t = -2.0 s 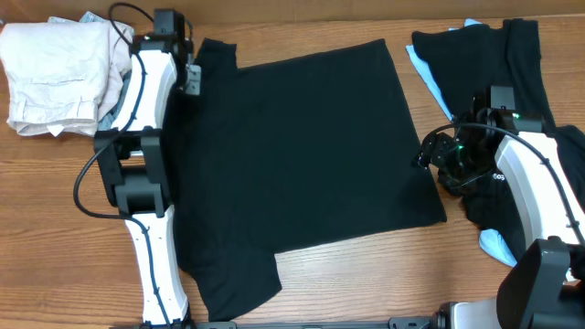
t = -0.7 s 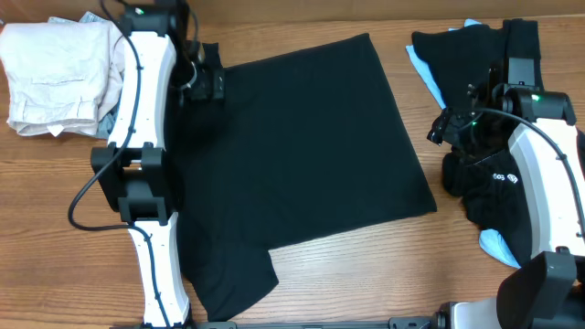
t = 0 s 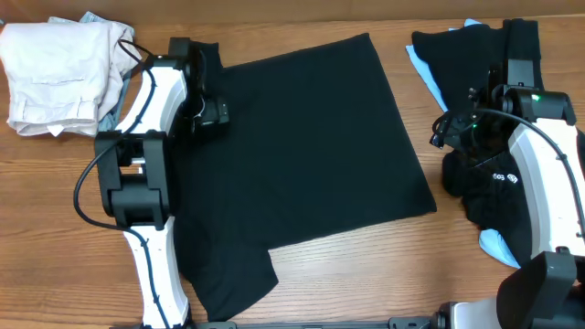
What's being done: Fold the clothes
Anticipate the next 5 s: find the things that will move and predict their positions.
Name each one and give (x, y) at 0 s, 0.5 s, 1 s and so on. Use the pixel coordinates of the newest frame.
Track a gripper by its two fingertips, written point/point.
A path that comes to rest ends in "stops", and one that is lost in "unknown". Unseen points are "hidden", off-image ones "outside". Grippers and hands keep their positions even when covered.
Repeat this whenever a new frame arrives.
black t-shirt: (271, 157) (250, 131) (250, 131) (250, 131) (250, 131) (250, 131) (251, 130) (251, 129) (253, 126) stops
robot's left gripper: (185, 132)/(223, 124) (172, 88)/(210, 88) (175, 54)/(219, 61) (172, 50)/(228, 53) (164, 213)/(214, 196) (192, 292)/(229, 267) (202, 280)/(228, 257) (215, 258)/(216, 256) (214, 211)/(214, 211) (212, 206)/(213, 206) (208, 208)/(208, 208)
robot's right gripper: (431, 143)/(459, 156) (431, 140)/(459, 153) (444, 114)/(478, 131) (475, 134)/(520, 155) (429, 193)/(465, 216) (415, 192)/(449, 212) (414, 187)/(448, 206) (414, 185)/(447, 203) (411, 180)/(434, 193) (385, 182)/(408, 192) (392, 195)/(412, 206)

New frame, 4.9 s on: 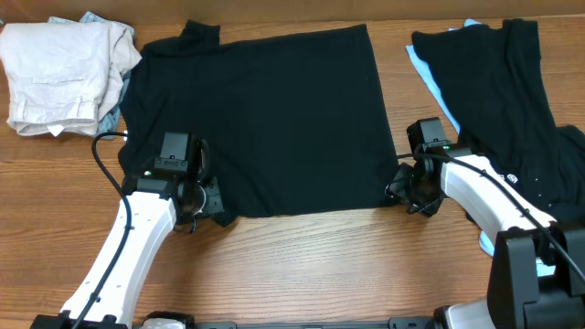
black t-shirt: (254, 124) (254, 124) (257, 121) (264, 120) (281, 133) (282, 130) (280, 129) stops
robot's left gripper: (209, 206)/(209, 206) (205, 215)/(205, 215) (199, 215)/(199, 215) (163, 188)/(163, 188) (157, 198)/(157, 198) (163, 173)/(164, 173) (172, 161)/(173, 161) (171, 149)/(171, 149) (154, 143)/(180, 131) (166, 175)/(198, 164) (175, 191)/(175, 191)
robot's right gripper: (392, 195)/(413, 207) (394, 197)/(407, 204) (395, 205)/(406, 211) (429, 185)/(429, 185) (450, 195)/(450, 195) (436, 161)/(436, 161) (415, 138)/(415, 138) (413, 134)/(413, 134) (403, 120)/(424, 130) (396, 132)/(423, 145) (397, 139)/(425, 152)

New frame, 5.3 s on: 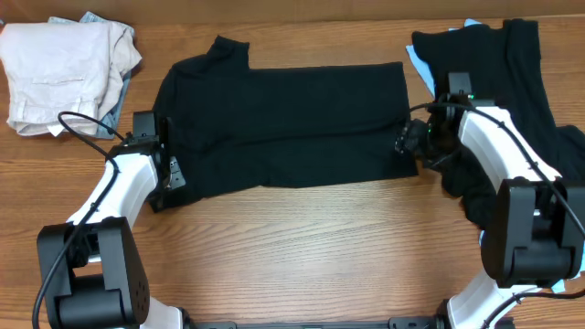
black t-shirt: (279, 126) (279, 127) (289, 141) stops
robot's left gripper: (156, 188)/(156, 188) (148, 194)/(148, 194) (144, 203)/(145, 202) (137, 90)/(187, 87) (215, 27)/(254, 37) (237, 46)/(263, 56) (249, 47)/(249, 47) (235, 44)/(235, 44) (223, 42)/(223, 42) (215, 42)/(215, 42) (215, 52)/(215, 52)
robot's right gripper: (396, 151)/(422, 164) (409, 172)/(416, 176) (421, 198)/(430, 203) (427, 118)/(459, 130) (429, 92)/(463, 102) (429, 87)/(464, 98) (429, 83)/(464, 94) (416, 63)/(447, 71) (408, 93)/(432, 98) (413, 93)/(427, 97) (422, 94)/(422, 94)

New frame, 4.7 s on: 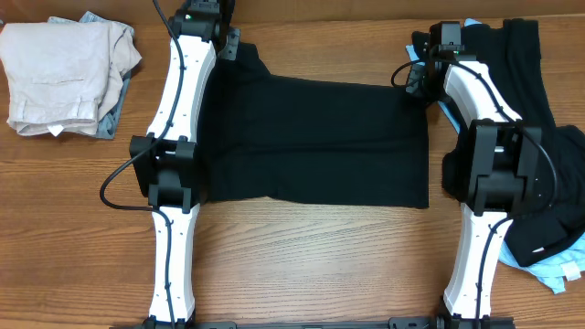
black t-shirt: (288, 139) (289, 143) (290, 148) (286, 158) (282, 165) (280, 166) (279, 166) (280, 165) (285, 165) stops
robot's left gripper: (215, 43)/(215, 43) (212, 52)/(212, 52) (199, 88)/(199, 88) (186, 116)/(186, 116) (186, 146)/(186, 146) (158, 164)/(201, 166) (135, 86)/(183, 85) (113, 51)/(168, 50) (110, 52)/(165, 51) (114, 54)/(169, 53) (115, 53)/(169, 52)
robot's right gripper: (419, 93)/(420, 93) (425, 96)/(425, 96) (430, 107)/(430, 107) (429, 124)/(429, 124) (425, 157)/(425, 157) (407, 169)/(437, 179) (401, 180)/(430, 190) (417, 181)/(418, 181) (446, 152)/(446, 152) (347, 143)/(348, 143) (315, 152)/(336, 153)

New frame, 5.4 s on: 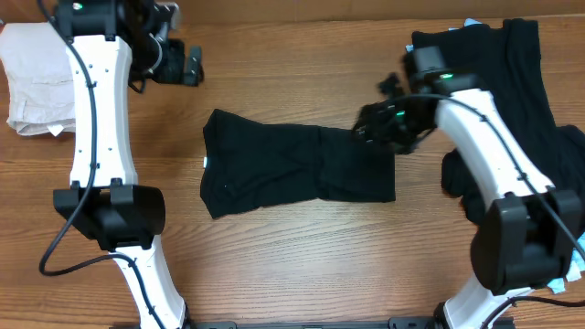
black t-shirt: (291, 164) (291, 164) (289, 166) (287, 168) (286, 169) (292, 166) (299, 164) (307, 162) (316, 159) stops
robot's left gripper: (157, 78)/(203, 79) (195, 143)/(231, 147) (191, 157)/(228, 158) (225, 167)/(244, 168) (213, 177)/(213, 177) (213, 133)/(213, 133) (272, 134)/(273, 134) (344, 143)/(345, 143) (310, 125)/(351, 143) (205, 55)/(252, 55) (185, 59)/(232, 56)
robot's right gripper: (352, 139)/(377, 147) (377, 136)/(407, 145) (377, 136)/(409, 146) (378, 136)/(409, 146) (371, 151)/(371, 151) (349, 174)/(349, 174) (348, 177)/(348, 177) (348, 178)/(348, 178) (425, 85)/(431, 88) (338, 112)/(361, 109) (309, 169)/(329, 162)

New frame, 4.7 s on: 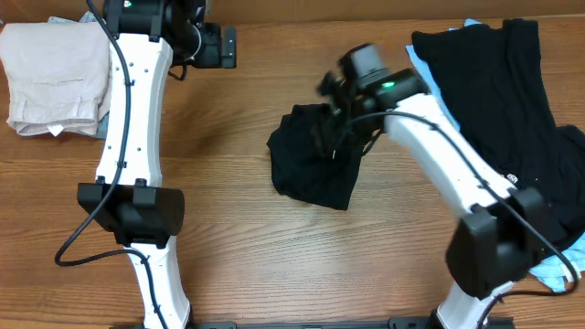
black t-shirt: (316, 157) (316, 157) (320, 162) (319, 162) (319, 163) (325, 162) (338, 162) stops
robot's right gripper: (309, 149)/(330, 144) (317, 168)/(323, 166) (343, 203)/(345, 203) (342, 176)/(357, 176) (312, 149)/(335, 144) (382, 139)/(382, 139) (370, 136)/(391, 140) (324, 163)/(342, 165) (354, 176)/(358, 176) (334, 184)/(351, 185) (325, 189)/(339, 190)

